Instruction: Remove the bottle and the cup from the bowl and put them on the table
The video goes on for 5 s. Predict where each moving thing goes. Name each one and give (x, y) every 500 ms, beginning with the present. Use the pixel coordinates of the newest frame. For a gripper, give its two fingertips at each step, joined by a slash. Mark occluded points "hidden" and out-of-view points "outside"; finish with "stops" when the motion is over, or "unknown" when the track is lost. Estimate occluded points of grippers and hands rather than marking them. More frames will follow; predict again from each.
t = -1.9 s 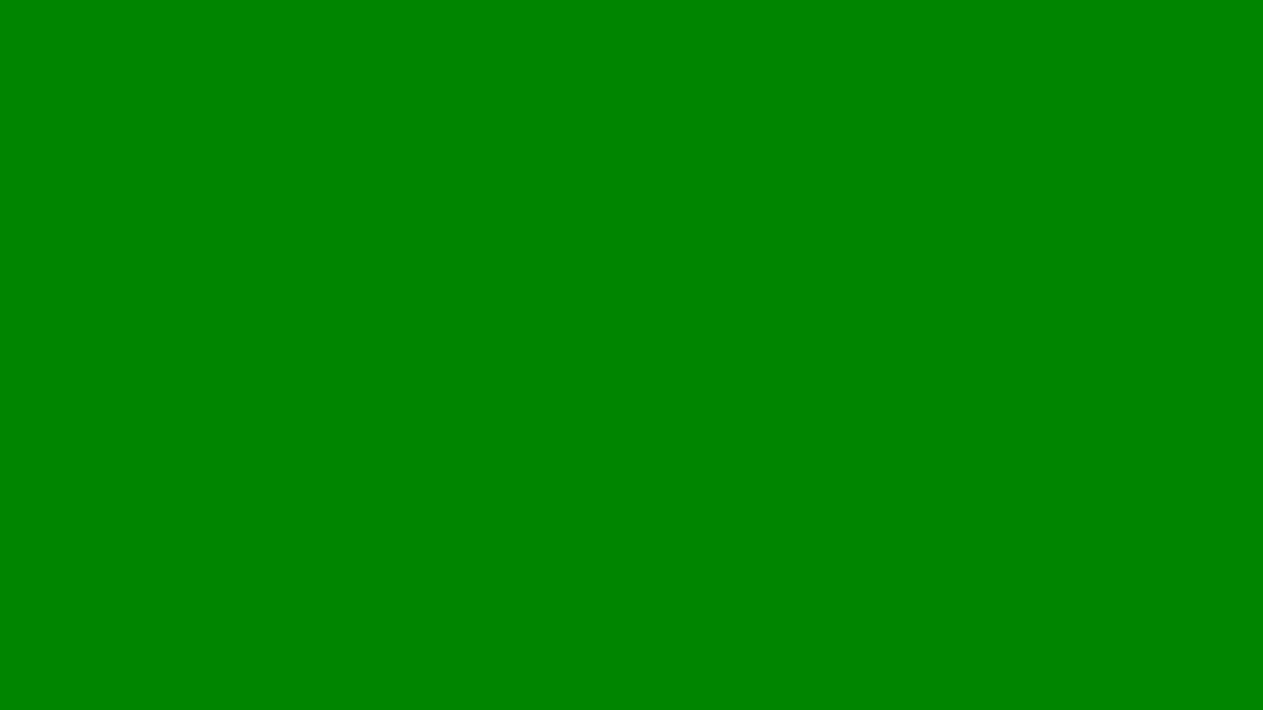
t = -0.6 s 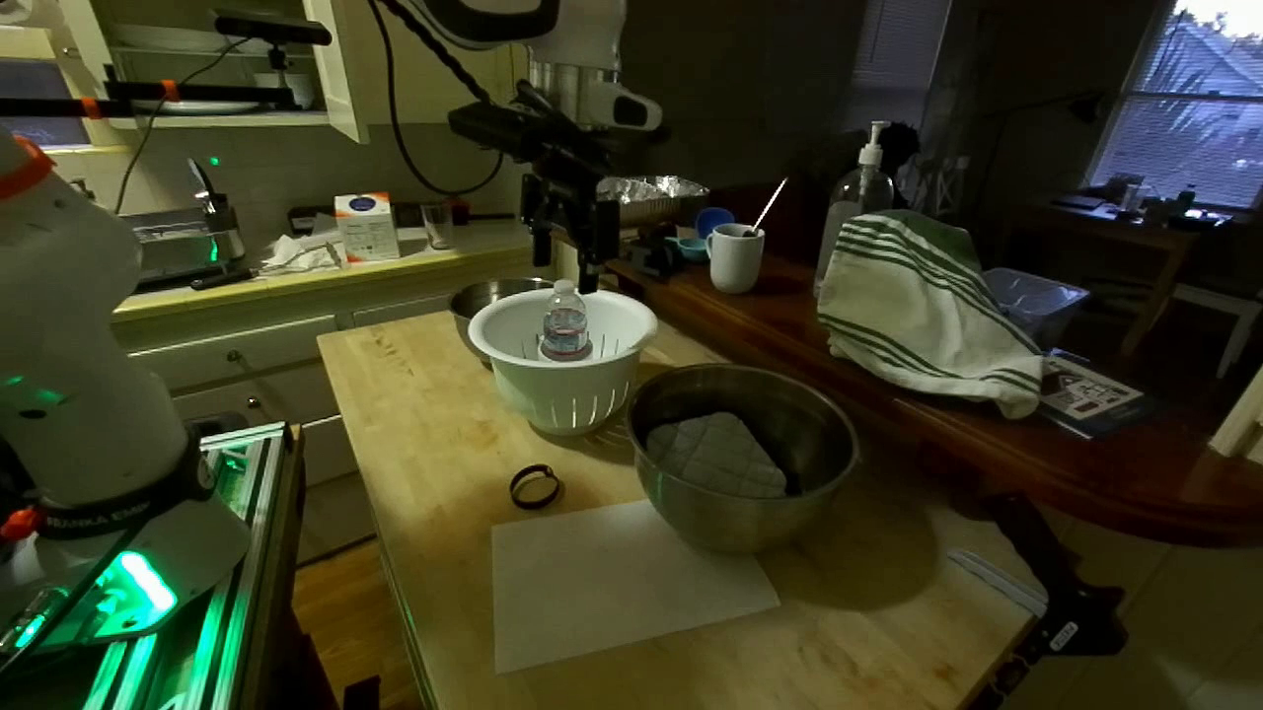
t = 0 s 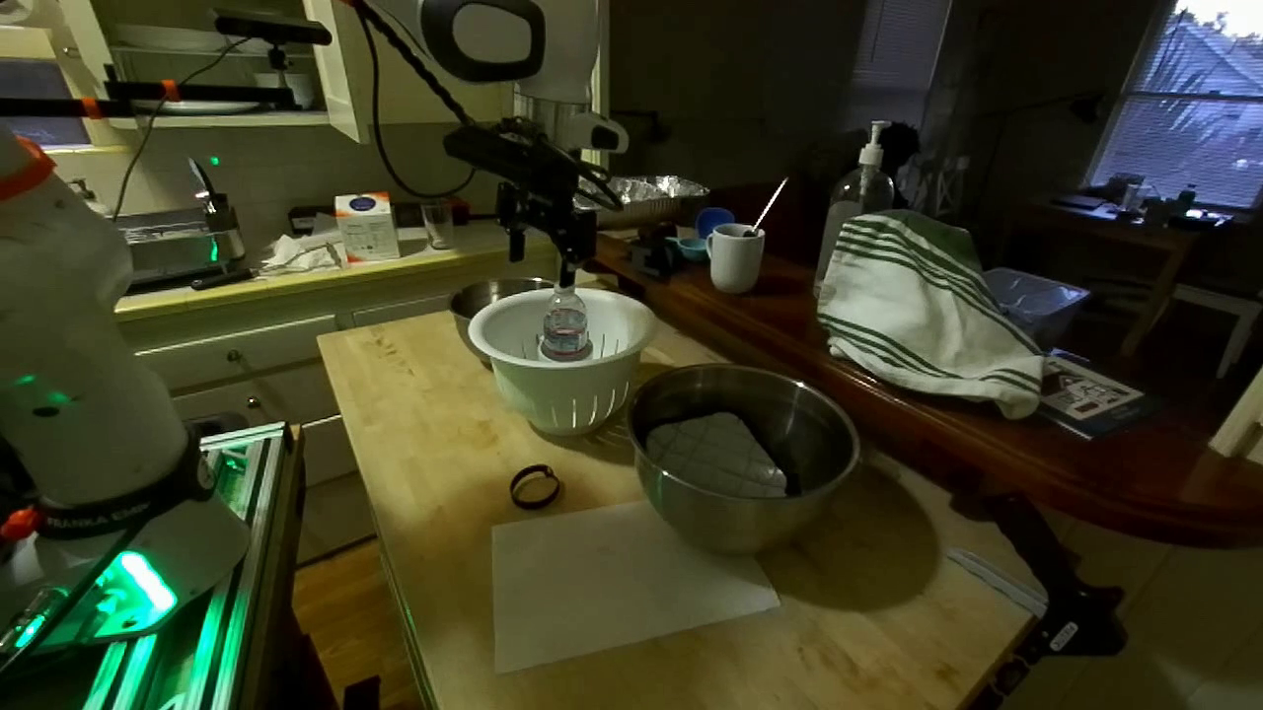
clear plastic water bottle: (566, 345) (566, 345) (566, 345) (566, 345) (565, 337) (549, 302) (516, 240) (456, 276) (469, 341) (571, 456) (669, 565)
gripper: (566, 287)/(519, 265) (569, 295)/(525, 272) (577, 301)/(540, 282) (578, 303)/(553, 290) (572, 299)/(557, 292) (557, 237)/(540, 232) (513, 150)/(496, 149) (410, 170)/(409, 161) (413, 224)/(418, 210) (524, 367)/(540, 343) (668, 459)/(678, 425)

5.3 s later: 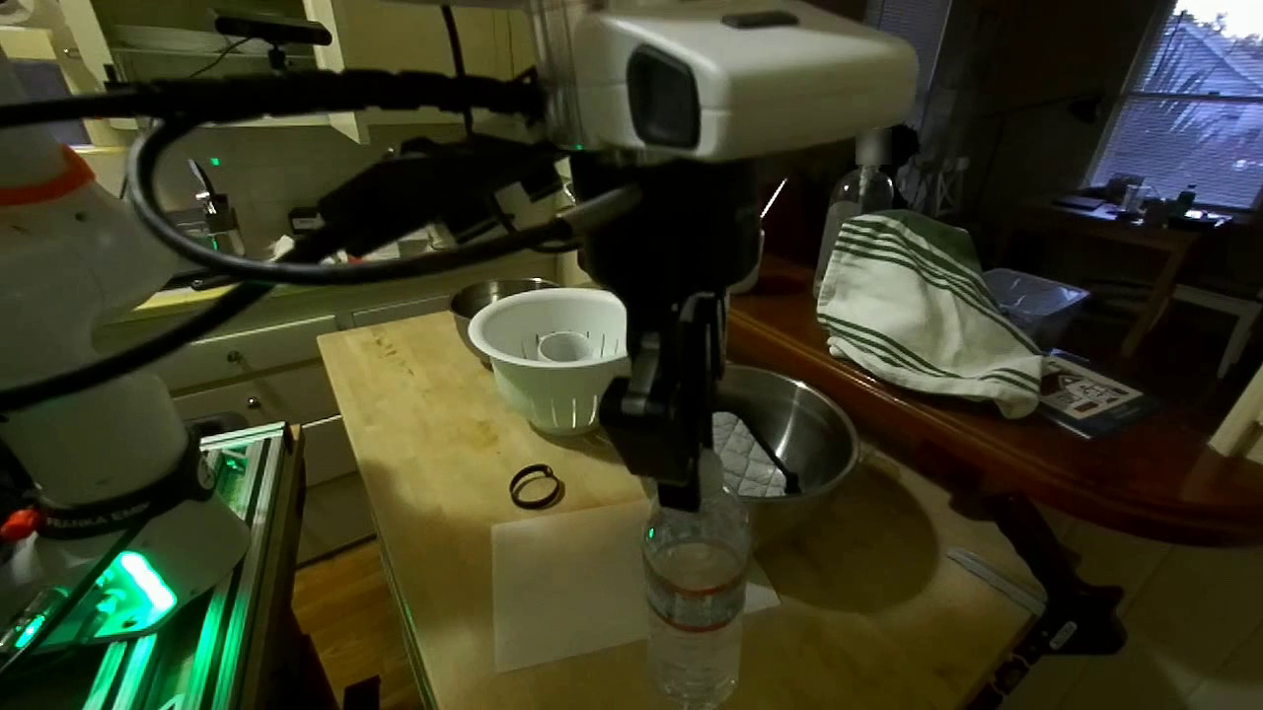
clear plastic water bottle: (695, 592) (741, 611) (762, 637) (758, 642) (754, 647) stops
gripper: (679, 514)/(691, 477) (728, 512)/(734, 476) (760, 556)/(763, 521) (754, 594)/(759, 542) (797, 464)/(785, 386) (699, 280)/(674, 246) (675, 275)/(645, 246) (628, 281)/(600, 257) (579, 304)/(564, 277) (566, 319)/(563, 289) (576, 339)/(573, 312)

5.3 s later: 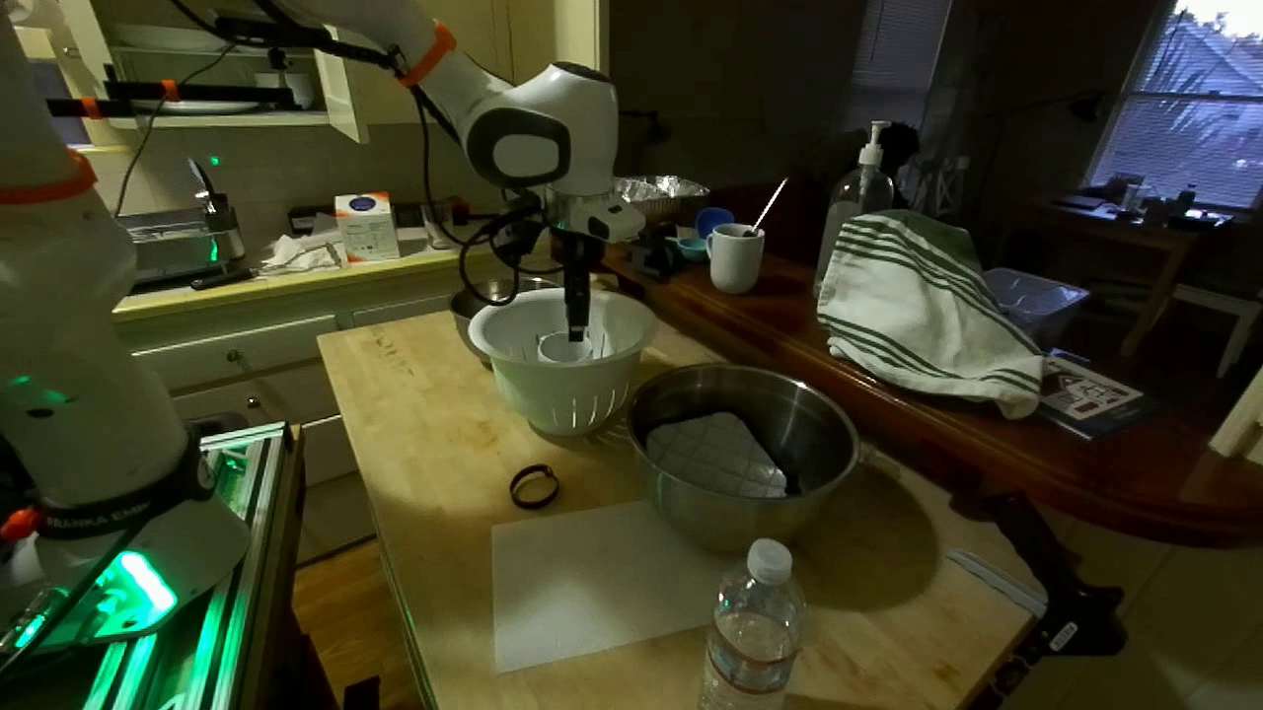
white cup: (566, 373) (566, 373) (566, 375) (564, 351) (556, 298) (549, 294) (521, 358) (497, 436) (487, 477) (462, 567) (475, 611)
gripper: (576, 341)/(573, 319) (569, 341)/(566, 322) (566, 347)/(566, 342) (562, 325)/(561, 322) (553, 276)/(551, 273) (552, 247)/(553, 245) (528, 328)/(529, 324) (500, 402)/(501, 397) (491, 438)/(492, 433) (471, 517)/(474, 510) (487, 566)/(490, 558)

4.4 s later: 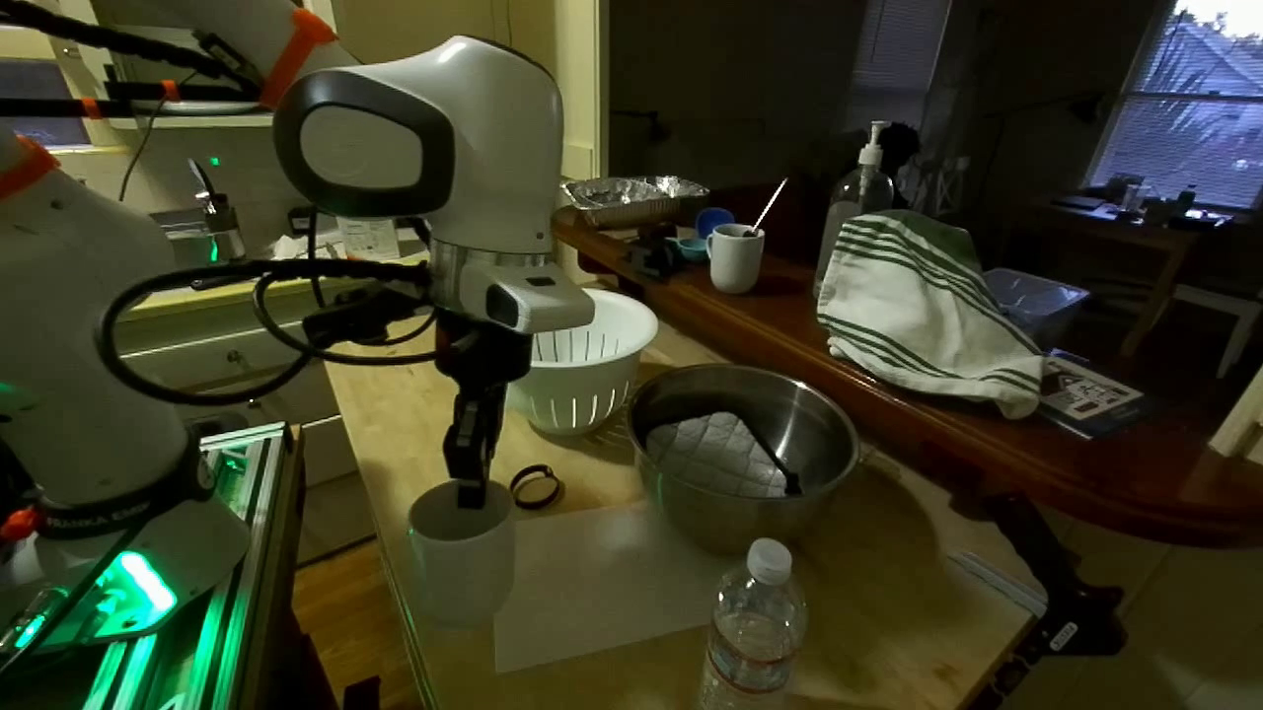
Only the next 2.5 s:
white cup: (464, 552) (466, 611) (518, 599) (578, 564) (574, 566) (570, 576)
gripper: (472, 505)/(474, 499) (476, 566)/(480, 557) (515, 556)/(517, 548) (574, 515)/(573, 508) (565, 526)/(563, 520) (567, 532)/(566, 523)

